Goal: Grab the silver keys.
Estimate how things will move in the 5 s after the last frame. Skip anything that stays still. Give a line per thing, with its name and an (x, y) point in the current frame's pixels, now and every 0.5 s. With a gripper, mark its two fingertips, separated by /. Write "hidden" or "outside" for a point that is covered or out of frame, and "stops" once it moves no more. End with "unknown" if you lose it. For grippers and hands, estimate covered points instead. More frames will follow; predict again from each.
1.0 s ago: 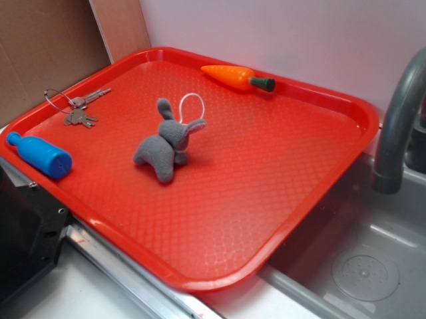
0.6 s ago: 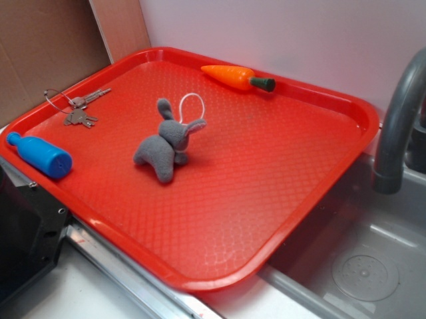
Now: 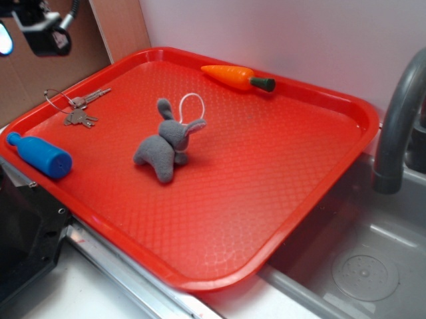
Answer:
silver keys on a wire ring: (80, 108) (80, 108) (80, 108) (80, 108) (80, 108) (85, 108) (91, 108) (97, 108) (99, 111) (90, 107) (74, 99)
robot's right gripper: (12, 43)/(60, 42) (33, 62)/(80, 61) (41, 62)/(87, 57) (36, 76)/(82, 68) (36, 85)/(80, 78) (38, 87)/(82, 81) (50, 92)/(93, 87) (69, 100)/(92, 98) (77, 104)/(90, 104) (77, 105)/(89, 105) (69, 98)/(82, 97)

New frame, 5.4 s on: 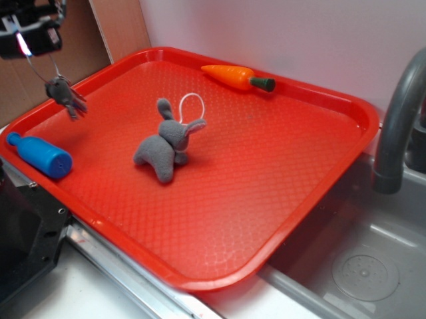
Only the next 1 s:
silver keys on a wire ring: (61, 92) (57, 68) (63, 46)
robot's right gripper: (36, 41)/(50, 38) (23, 7)/(38, 4) outside

